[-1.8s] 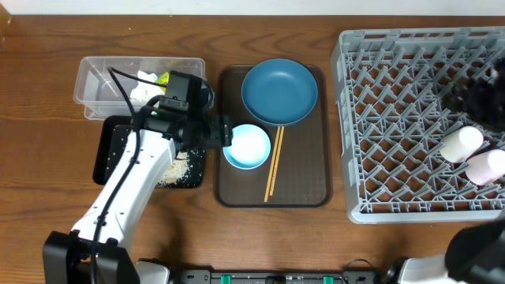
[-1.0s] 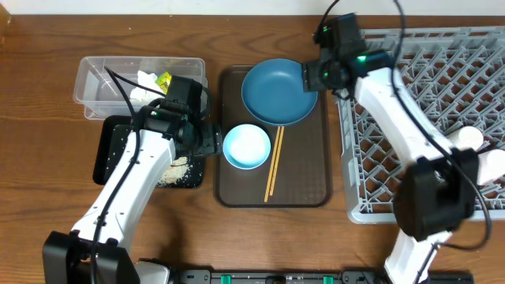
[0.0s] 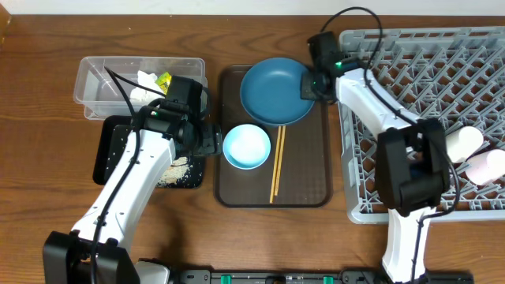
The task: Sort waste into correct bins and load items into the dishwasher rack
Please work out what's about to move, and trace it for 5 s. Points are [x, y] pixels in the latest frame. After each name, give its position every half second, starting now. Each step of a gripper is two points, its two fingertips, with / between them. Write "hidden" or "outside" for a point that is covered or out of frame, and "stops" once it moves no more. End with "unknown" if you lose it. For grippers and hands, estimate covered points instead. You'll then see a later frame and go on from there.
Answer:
dark blue plate: [277, 92] [378, 30] [478, 26] hidden hidden hidden hidden hidden hidden [498, 59] [498, 59]
robot's left gripper: [186, 148]/[217, 144] [186, 148]/[217, 144] [186, 148]/[217, 144] [186, 148]/[217, 144] [186, 148]/[217, 144] [186, 148]/[217, 144] [186, 148]/[217, 144] [186, 148]/[217, 144] [177, 155]/[209, 150] [171, 156]/[202, 150] [171, 157]/[202, 151]
robot's right gripper: [318, 87]/[318, 87] [431, 11]/[431, 11] outside outside outside outside outside [503, 35]/outside [369, 74]/[391, 71] [289, 119]/[307, 113] [266, 142]/[269, 141]

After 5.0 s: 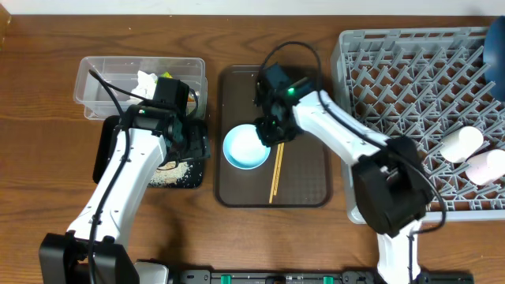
light blue bowl: [246, 147] [282, 98] [424, 21] [458, 48] [456, 61] [445, 71] hidden [425, 95] stops
robot's right gripper: [266, 142]/[269, 141] [310, 87]/[310, 87] [461, 14]/[461, 14] [485, 37]/[485, 37] [482, 53]/[482, 53] [457, 66]/[458, 65] [423, 86]/[443, 76] [370, 65]/[402, 56] [286, 130]/[305, 124] [279, 150]/[298, 147] [279, 157]/[298, 154]

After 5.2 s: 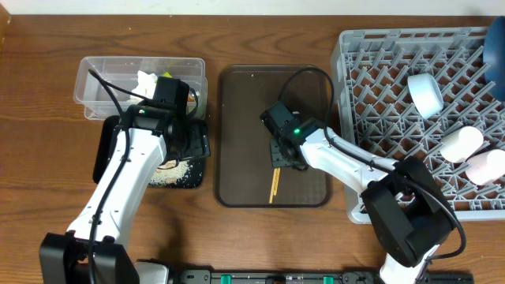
wooden chopstick: [277, 160] [276, 160] [276, 160] [276, 160] [276, 160] [276, 160] [276, 160] [280, 156] [298, 141] [359, 120] [364, 133]
wooden chopstick: [282, 152] [287, 154] [309, 144] [351, 123] [358, 145] hidden hidden hidden hidden hidden hidden
robot's right gripper: [280, 157]/[298, 155] [291, 162]/[297, 161] [307, 159]/[307, 159] [362, 131]/[362, 131] [358, 144]/[370, 143] [321, 109]/[340, 105] [271, 149]/[289, 145] [277, 166]/[281, 165] [300, 137]/[300, 137] [367, 123]/[367, 123] [358, 136]/[369, 136]

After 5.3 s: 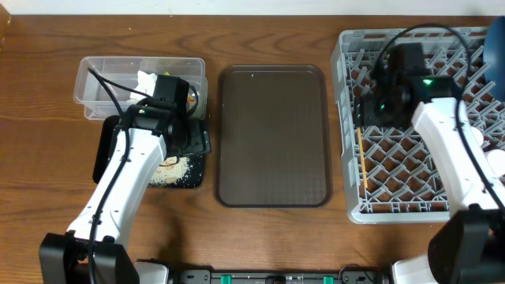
robot's left gripper: [172, 149]/[203, 144] [165, 166]/[197, 161] [144, 177]/[186, 174] [142, 179]/[183, 176] [141, 179]/[184, 176] [142, 179]/[184, 176] [142, 179]/[184, 176] [142, 179]/[184, 176] [140, 181]/[182, 178] [142, 175]/[180, 171] [148, 163]/[185, 160]
robot's right gripper: [356, 114]/[386, 114] [367, 116]/[406, 121] [380, 152]/[425, 153] [377, 181]/[421, 184] [382, 172]/[428, 173] [374, 162]/[419, 160] [371, 161]/[414, 160] stops

